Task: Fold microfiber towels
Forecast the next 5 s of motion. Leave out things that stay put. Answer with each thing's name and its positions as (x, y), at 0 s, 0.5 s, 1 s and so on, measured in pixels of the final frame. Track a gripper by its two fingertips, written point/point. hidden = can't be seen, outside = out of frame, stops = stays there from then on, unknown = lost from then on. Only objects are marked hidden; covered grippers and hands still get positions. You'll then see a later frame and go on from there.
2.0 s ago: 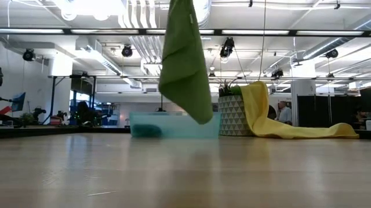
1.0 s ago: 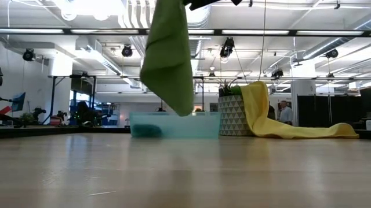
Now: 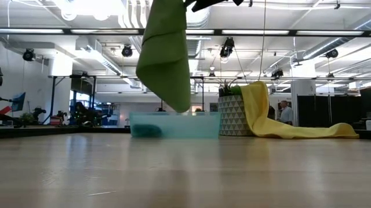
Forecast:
green microfiber towel: (166, 49) (176, 48) (174, 47) (174, 42) (174, 37) (173, 33) (181, 32) (193, 32) (195, 24) (193, 14) (192, 5)
robot's right gripper: (186, 7)/(192, 11) (193, 13)/(199, 16) (197, 8)/(204, 10) (188, 13)/(195, 16) (184, 19)/(191, 22) (173, 20)/(176, 22) (187, 9)/(187, 9) outside outside outside outside

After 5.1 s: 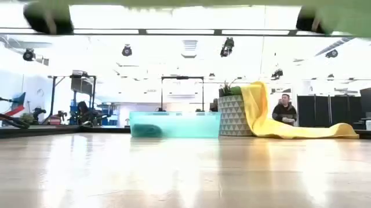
green microfiber towel: (191, 3) (157, 163) (154, 162) (154, 162) (151, 160) (150, 157) (145, 156) (141, 154) (132, 154) stops
robot's left gripper: (23, 7)/(23, 7) (53, 120)/(53, 120) (54, 137)/(54, 137) (52, 137)/(52, 137) (49, 143)/(49, 143) (56, 142)/(56, 142) (59, 140)/(58, 140) (61, 122)/(61, 121) (52, 116)/(54, 114) (43, 125)/(46, 122) (45, 124)/(52, 119)
robot's right gripper: (313, 6)/(313, 6) (276, 72)/(276, 72) (242, 99)/(242, 99) (221, 150)/(221, 150) (227, 145)/(227, 145) (231, 142)/(231, 142) (224, 132)/(224, 132) (227, 93)/(227, 93) (274, 80)/(274, 80) (300, 83)/(300, 83) (306, 89)/(306, 89)

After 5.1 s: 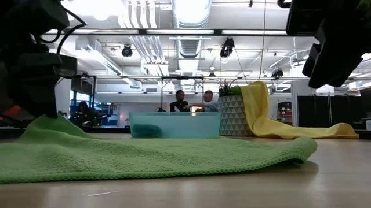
green microfiber towel: (130, 154) (130, 154) (130, 154) (130, 154) (130, 154) (130, 154) (129, 152) (119, 136) (128, 144) (135, 150) (129, 153)
robot's left gripper: (49, 124)/(55, 118) (51, 126)/(64, 118) (46, 132)/(73, 124) (21, 133)/(60, 126) (16, 128)/(57, 119) (13, 129)/(54, 119) (25, 121)/(64, 107) (52, 97)/(80, 75) (60, 83)/(80, 56) (37, 116)/(62, 82) outside
robot's right gripper: (313, 87)/(313, 87) (333, 90)/(333, 90) (338, 92)/(338, 92) (339, 93)/(338, 93) (323, 78)/(323, 78) (257, 66)/(257, 66) (208, 146)/(208, 146) (199, 154)/(199, 154) (197, 148)/(197, 148) (207, 102)/(207, 102) (230, 77)/(230, 77)

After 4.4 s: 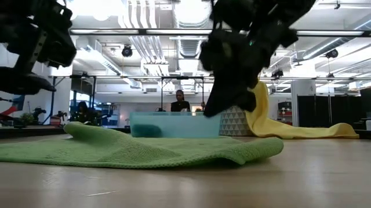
green microfiber towel: (136, 150) (130, 153) (125, 156) (125, 156) (125, 156) (125, 156) (123, 156) (120, 157) (117, 157) (107, 159) (101, 160)
robot's left gripper: (49, 101)/(72, 66) outside outside outside outside outside outside outside (4, 149)/(4, 149) outside (26, 118)/(26, 118)
robot's right gripper: (206, 115)/(206, 115) (225, 75)/(225, 75) (256, 95)/(256, 95) (245, 48)/(245, 48) (249, 24)/(249, 24) (290, 41)/(290, 41) (259, 48)/(259, 48) (226, 127)/(226, 127) (273, 152)/(273, 152) (270, 111)/(270, 111) (297, 156)/(300, 157)

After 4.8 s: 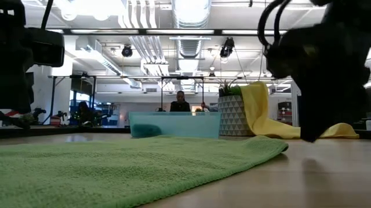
green microfiber towel: (101, 159) (100, 160) (98, 160) (96, 161) (96, 161) (97, 161) (103, 161) (113, 161) (116, 161) (106, 160) (88, 156)
robot's left gripper: (25, 111)/(25, 111) (31, 122)/(31, 122) (19, 138)/(19, 138) (19, 139)/(19, 139) (19, 139)/(19, 139) (19, 137)/(19, 137) (19, 138)/(19, 138) (19, 135)/(19, 135) (146, 113)/(146, 113) (155, 150)/(155, 150) (80, 131)/(80, 131)
robot's right gripper: (306, 142)/(307, 143) (235, 127)/(238, 130) (210, 115)/(213, 119) (211, 124)/(223, 134) (199, 133)/(211, 143) (204, 125)/(204, 126) (273, 125)/(273, 125) (296, 130)/(298, 131) (277, 73)/(289, 83) (281, 43)/(288, 54) (265, 54)/(270, 61)

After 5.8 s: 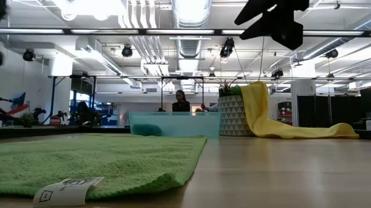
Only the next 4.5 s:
green microfiber towel: (84, 155) (93, 156) (88, 157) (83, 158) (79, 159) (78, 159) (96, 161) (114, 123) (126, 105) (124, 122)
robot's left gripper: outside outside outside outside outside outside outside outside outside (23, 71)/(23, 71)
robot's right gripper: (236, 25)/(240, 37) (244, 21)/(248, 35) (241, 10)/(244, 26) outside/(210, 10) outside/(105, 7) (165, 134)/(151, 145) outside outside outside (237, 79)/(237, 79)

